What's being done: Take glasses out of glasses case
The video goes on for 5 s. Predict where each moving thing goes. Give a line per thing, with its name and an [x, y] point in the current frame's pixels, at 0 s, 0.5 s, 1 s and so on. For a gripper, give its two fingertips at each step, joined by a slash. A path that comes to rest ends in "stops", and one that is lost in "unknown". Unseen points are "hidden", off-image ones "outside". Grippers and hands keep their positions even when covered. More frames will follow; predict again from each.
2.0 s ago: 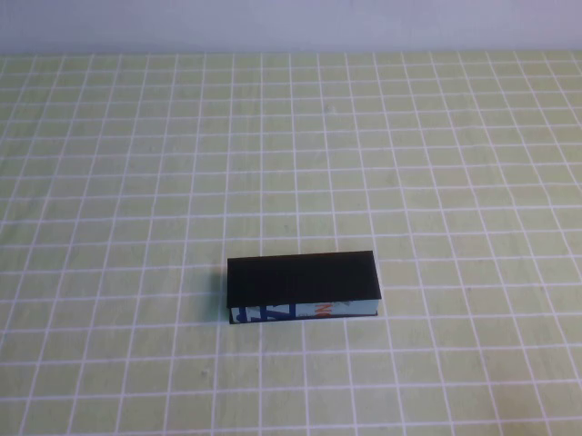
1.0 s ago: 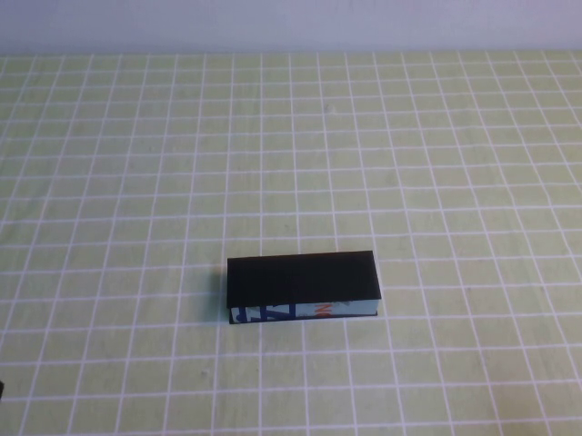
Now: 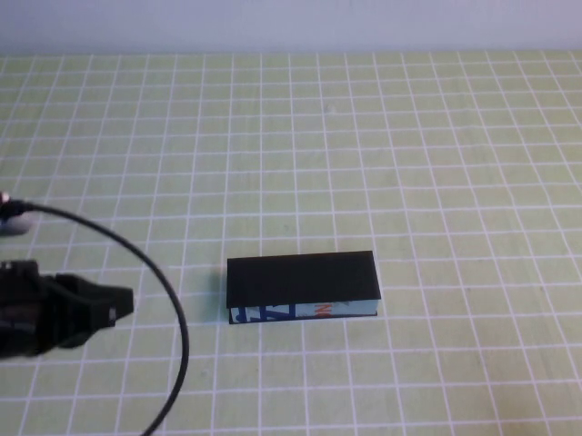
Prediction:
robot's left gripper: [126, 303]/[126, 303] [214, 225]/[214, 225] [242, 246]/[242, 246] [242, 252]/[242, 252] [242, 254]/[242, 254] stops
robot's right gripper: outside outside outside outside outside [408, 296]/[408, 296] [317, 330]/[321, 313] [305, 315]/[308, 284] [300, 315]/[301, 287] [299, 296]/[299, 292] [295, 269]/[295, 267]

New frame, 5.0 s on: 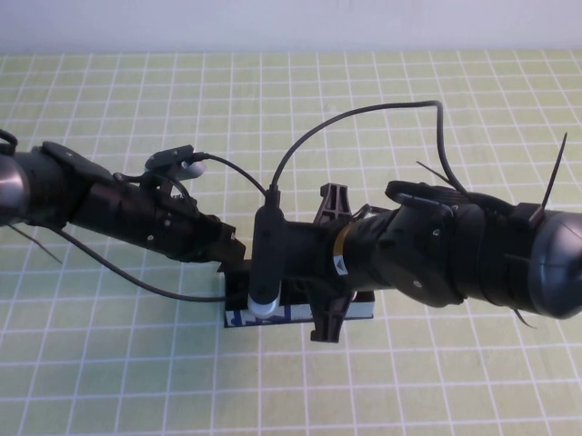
black glasses case with blue printed side: [297, 290] [296, 290] [296, 290] [296, 290] [293, 292] [293, 292] [294, 285] [296, 268] stops
robot's left gripper: [243, 257]/[243, 257] [192, 203]/[192, 203] [228, 263]/[228, 263] [233, 285]/[233, 285] [233, 276]/[233, 276] [232, 276]/[232, 276] [232, 278]/[232, 278] [232, 279]/[232, 279] [232, 279]/[232, 279] [235, 268]/[235, 269] [234, 233]/[235, 233]
robot's right gripper: [295, 269]/[295, 267] [293, 266]/[293, 264] [293, 266]/[293, 264] [292, 265]/[292, 263] [287, 263]/[289, 254] [287, 301]/[288, 299] [306, 267]/[306, 267] [299, 218]/[299, 218] [306, 239]/[306, 239] [306, 214]/[306, 214] [317, 258]/[317, 258]

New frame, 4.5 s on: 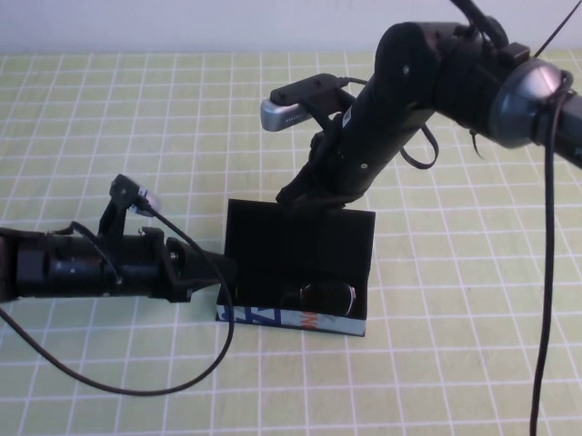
black-framed glasses: [296, 294] [296, 294] [296, 294] [296, 294] [296, 294] [296, 294] [296, 294] [296, 292] [307, 268] [376, 277] [444, 285]
robot's left gripper: [235, 268]/[235, 269] [234, 233]/[235, 233] [235, 240]/[235, 240] [235, 243]/[235, 243] [234, 245]/[234, 245] [234, 246]/[234, 246] [234, 246]/[235, 246] [235, 246]/[235, 246] [235, 236]/[235, 236] [218, 177]/[218, 177] [164, 177]/[164, 177]
robot's right gripper: [306, 214]/[306, 214] [317, 258]/[317, 258] [302, 287]/[306, 277] [288, 302]/[291, 276] [290, 300]/[293, 275] [290, 298]/[293, 273] [292, 302]/[295, 278] [296, 301]/[297, 287] [297, 264]/[298, 259] [417, 194]/[421, 191] [454, 280]/[459, 280]

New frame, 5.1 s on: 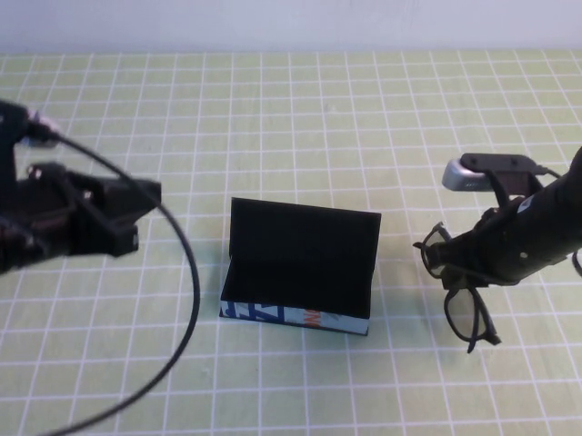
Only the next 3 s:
black-framed glasses: [457, 287] [454, 289] [450, 292] stops
robot's left gripper: [155, 193]/[155, 193] [123, 221]/[124, 221] [97, 180]/[97, 180] [14, 282]/[14, 282] outside stops
robot's right gripper: [446, 281]/[451, 281] [431, 285]/[455, 285] [498, 260]/[512, 258] outside outside outside outside

